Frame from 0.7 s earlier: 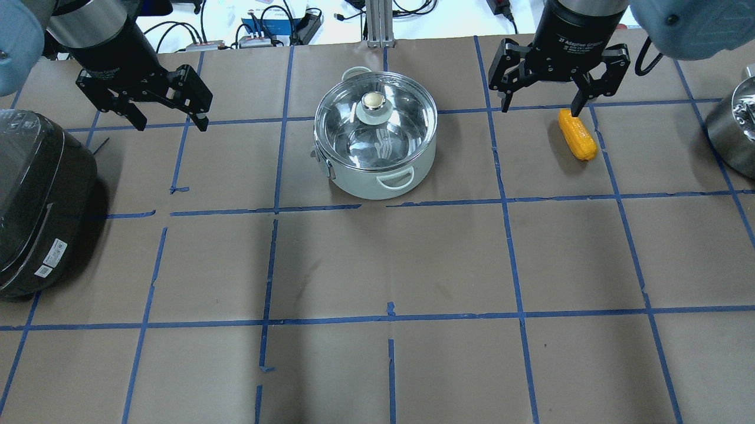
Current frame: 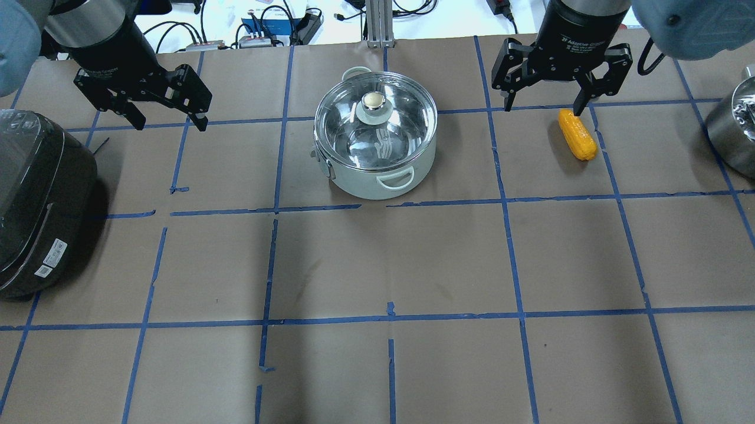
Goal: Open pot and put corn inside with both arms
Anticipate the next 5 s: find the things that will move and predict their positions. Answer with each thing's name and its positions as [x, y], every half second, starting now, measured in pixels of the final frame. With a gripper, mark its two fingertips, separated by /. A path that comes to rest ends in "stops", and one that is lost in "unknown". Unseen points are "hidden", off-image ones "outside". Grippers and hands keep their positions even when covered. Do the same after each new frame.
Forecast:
glass pot lid: [375, 120] [375, 120] [375, 120] [375, 120] [375, 120] [375, 120] [375, 120] [373, 121] [368, 122] [361, 119] [284, 103]
yellow corn cob: [577, 134] [577, 134] [577, 134] [577, 134] [577, 135] [579, 128] [582, 99] [578, 86] [572, 83] [566, 82] [482, 86]
robot's left gripper: [147, 126]/[204, 127] [171, 116]/[226, 115] [287, 107]/[338, 107] [352, 96]/[400, 97] [355, 100]/[401, 102] [353, 101]/[398, 104] [351, 99]/[395, 101] [350, 100]/[394, 102] [352, 107]/[376, 108] [343, 99]/[369, 101] [244, 71]/[273, 73]
robot's right gripper: [510, 106]/[572, 111] [546, 74]/[607, 77] [572, 91]/[621, 92] [555, 119]/[594, 114] [557, 140]/[592, 136] [566, 135]/[584, 134] [567, 98]/[586, 97] [561, 85]/[582, 85] [554, 87]/[576, 86] [545, 85]/[568, 84] [480, 77]/[502, 78]

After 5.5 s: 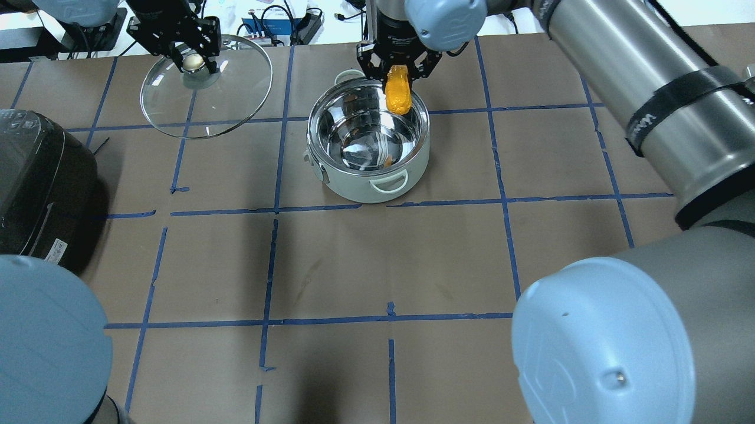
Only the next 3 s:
glass pot lid: [206, 87] [213, 121] [222, 132] [229, 145] stops
yellow corn cob: [399, 90] [372, 112] [368, 135] [367, 143] stops
robot's left gripper: [187, 70]/[213, 70] [194, 108]/[216, 107] [209, 119]/[229, 118] [210, 131]/[232, 130] [184, 118]/[225, 116] [146, 111]/[197, 109] [140, 148]/[195, 146]
robot's right gripper: [386, 92]/[408, 91] [360, 112]/[380, 110] [360, 142]/[378, 140] [350, 138]/[386, 134] [375, 107]/[425, 102] [483, 105]/[547, 103] [501, 132]/[562, 133]

